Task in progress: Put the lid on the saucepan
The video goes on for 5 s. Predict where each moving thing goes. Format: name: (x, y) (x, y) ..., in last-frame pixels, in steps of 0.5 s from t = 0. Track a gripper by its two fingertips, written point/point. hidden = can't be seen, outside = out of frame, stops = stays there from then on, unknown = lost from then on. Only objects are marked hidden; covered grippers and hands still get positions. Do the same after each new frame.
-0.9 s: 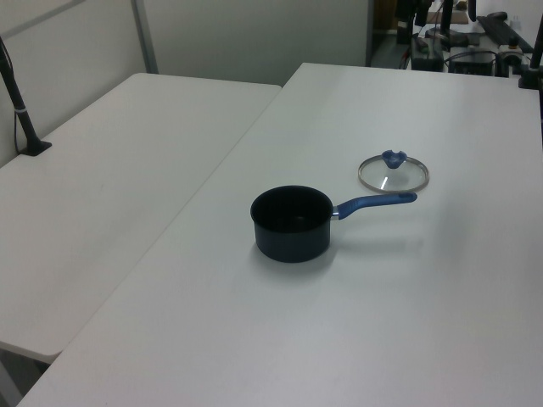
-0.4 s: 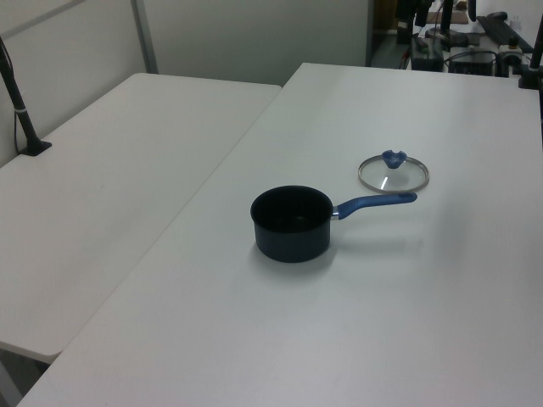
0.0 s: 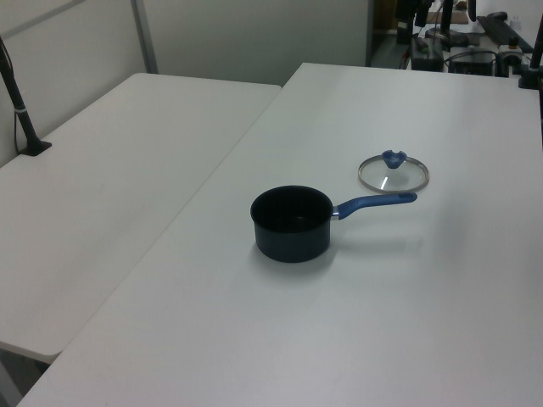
glass lid with blue knob: (394, 172) (394, 172) (394, 172) (394, 172) (394, 172) (393, 173) (374, 154) (332, 134) (302, 182) (299, 199) (299, 204)
black robot gripper: (403, 43)/(420, 25) (404, 44)/(420, 26) (411, 53)/(423, 36) (403, 102)/(416, 85) (392, 151)/(404, 133) (390, 170)/(398, 157) (370, 154)/(379, 145) (327, 132)/(344, 123) (294, 179)/(315, 170) (290, 195)/(311, 186) (289, 201)/(310, 192)

